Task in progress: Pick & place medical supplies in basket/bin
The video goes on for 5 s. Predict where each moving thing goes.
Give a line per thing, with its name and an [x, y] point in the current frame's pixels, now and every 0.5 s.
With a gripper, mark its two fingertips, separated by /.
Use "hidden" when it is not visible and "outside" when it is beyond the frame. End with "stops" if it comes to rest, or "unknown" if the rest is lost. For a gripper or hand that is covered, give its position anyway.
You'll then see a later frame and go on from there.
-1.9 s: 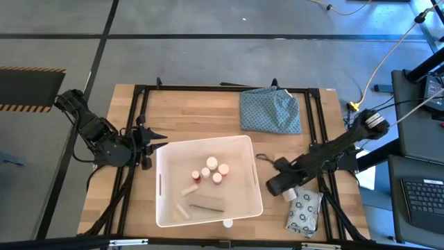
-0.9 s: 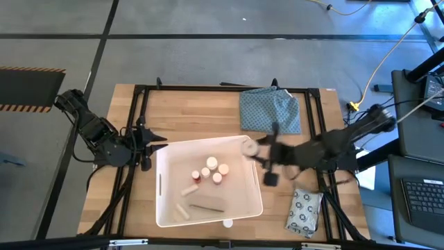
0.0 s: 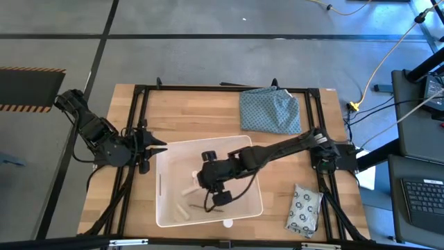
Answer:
red bottle with white cap: [196, 177] [196, 177] [196, 177] [196, 177] [195, 172] [193, 171] [191, 171] [191, 171] [190, 169] stops
robot's left gripper: [167, 145]/[167, 149] [167, 145]/[167, 149] [167, 145]/[167, 148] [167, 145]/[167, 148] [167, 145]/[167, 148] [167, 145]/[167, 148] [166, 151]/[166, 154] [164, 155]/[164, 158] stops
robot's right gripper: [203, 187]/[201, 179] [206, 192]/[204, 184] [206, 194]/[204, 186] [207, 196]/[204, 184] [207, 195]/[204, 181] [219, 199]/[218, 181] [236, 218]/[240, 199] [244, 241]/[252, 226] [222, 238]/[233, 227] [224, 230]/[234, 221] [223, 226]/[232, 218]

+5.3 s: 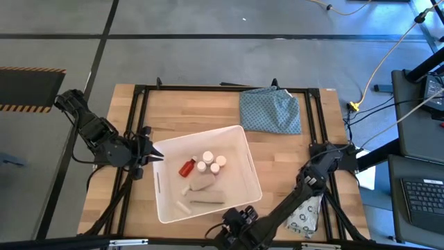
robot's right gripper: [223, 226]/[232, 217] [223, 227]/[232, 218] [223, 225]/[230, 219] [220, 229]/[226, 223] [206, 242]/[209, 232] [213, 181]/[216, 171] [207, 155]/[210, 147] [198, 157]/[200, 149] [196, 160]/[198, 152] [195, 161]/[197, 153] [197, 157]/[202, 150]

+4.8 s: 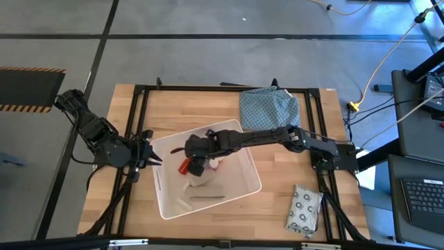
robot's left gripper: [162, 162]/[162, 164] [162, 162]/[162, 164] [162, 162]/[162, 164] [162, 162]/[162, 164] [162, 162]/[162, 164] [162, 162]/[162, 164] [162, 162]/[162, 165] [163, 162]/[162, 164] [164, 163]/[163, 165] [165, 160]/[164, 163] [167, 154]/[167, 157]
robot's right gripper: [194, 157]/[198, 150] [198, 156]/[203, 150] [199, 155]/[204, 149] [200, 157]/[204, 151] [199, 164]/[205, 154] [199, 161]/[207, 149] [211, 174]/[218, 159] [243, 168]/[254, 155] [258, 211]/[267, 196] [276, 249]/[288, 237] outside/[296, 243]

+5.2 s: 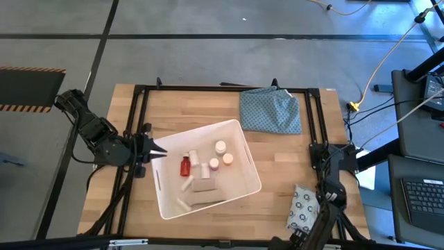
grey patterned packet: [304, 211] [304, 211] [304, 211] [304, 211] [304, 211] [304, 211] [305, 211] [301, 208] [293, 204] [277, 194] [271, 189]
robot's left gripper: [167, 153]/[167, 155] [169, 146]/[168, 149] [169, 146]/[168, 149] [169, 146]/[169, 149] [169, 144]/[169, 146] [169, 140]/[169, 143] stops
robot's right gripper: outside/[294, 242] outside/[293, 244] [313, 230]/[319, 220] [304, 232]/[311, 223] [301, 232]/[311, 224] [299, 227]/[311, 219] [302, 222]/[319, 220] [297, 220]/[313, 217] [284, 213]/[299, 209] [268, 202]/[282, 196] [267, 196]/[281, 189]

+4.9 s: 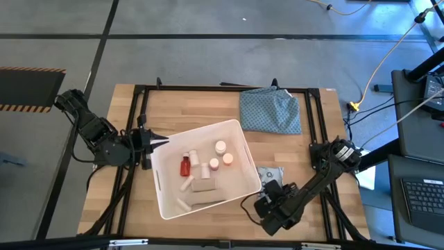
white plastic bin: [205, 169] [205, 169] [205, 169] [205, 169] [205, 169] [205, 169] [205, 169] [203, 170] [202, 170] [200, 170] [196, 171]
grey patterned packet: [271, 189] [271, 189] [271, 189] [271, 189] [271, 189] [270, 189] [268, 189] [265, 190] [262, 192] [260, 193] [264, 206]
small white gauze roll: [184, 204] [184, 204] [184, 204] [184, 204] [184, 204] [184, 204] [184, 204] [182, 204] [180, 204] [179, 204] [174, 204]
long beige wrapped bandage: [207, 197] [207, 197] [207, 197] [207, 197] [207, 197] [207, 197] [207, 197] [205, 197] [204, 198] [202, 198] [197, 200]
robot's right gripper: [266, 197]/[279, 190] [275, 198]/[290, 191] [286, 196]/[299, 189] [286, 189]/[295, 185] [281, 185]/[286, 183] [277, 183]/[282, 181] [272, 183]/[278, 181] [267, 185]/[272, 181] [263, 184]/[268, 181] [263, 184]/[266, 182] [263, 192]/[264, 190]

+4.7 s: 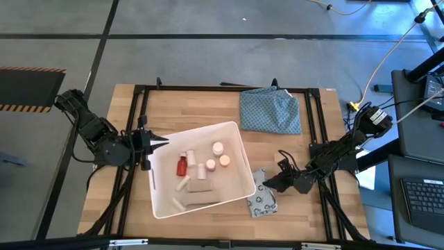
white plastic bin: [200, 170] [193, 172] [193, 172] [193, 172] [193, 172] [193, 171] [193, 167] stops
grey patterned packet: [260, 193] [266, 214] [273, 225] [245, 193] [217, 161] [193, 136] [194, 140] [198, 142] [201, 145] stops
small white bottle: [201, 171] [194, 174] [194, 174] [194, 174] [194, 174] [194, 173] [194, 170] stops
small white gauze roll: [178, 204] [171, 204] [171, 204] [171, 204] [171, 204] [171, 203] [170, 200] stops
long beige wrapped bandage: [202, 198] [194, 201] [194, 201] [194, 201] [194, 201] [194, 200] [193, 197] stops
robot's right gripper: [263, 184]/[266, 182] [267, 201]/[267, 199] [280, 218]/[274, 213] [257, 211]/[253, 199] [224, 146]/[226, 135] [201, 138]/[201, 129] [201, 143]/[199, 135] [204, 145]/[203, 137] [205, 148]/[203, 135] [199, 148]/[197, 133] [221, 156]/[222, 139]

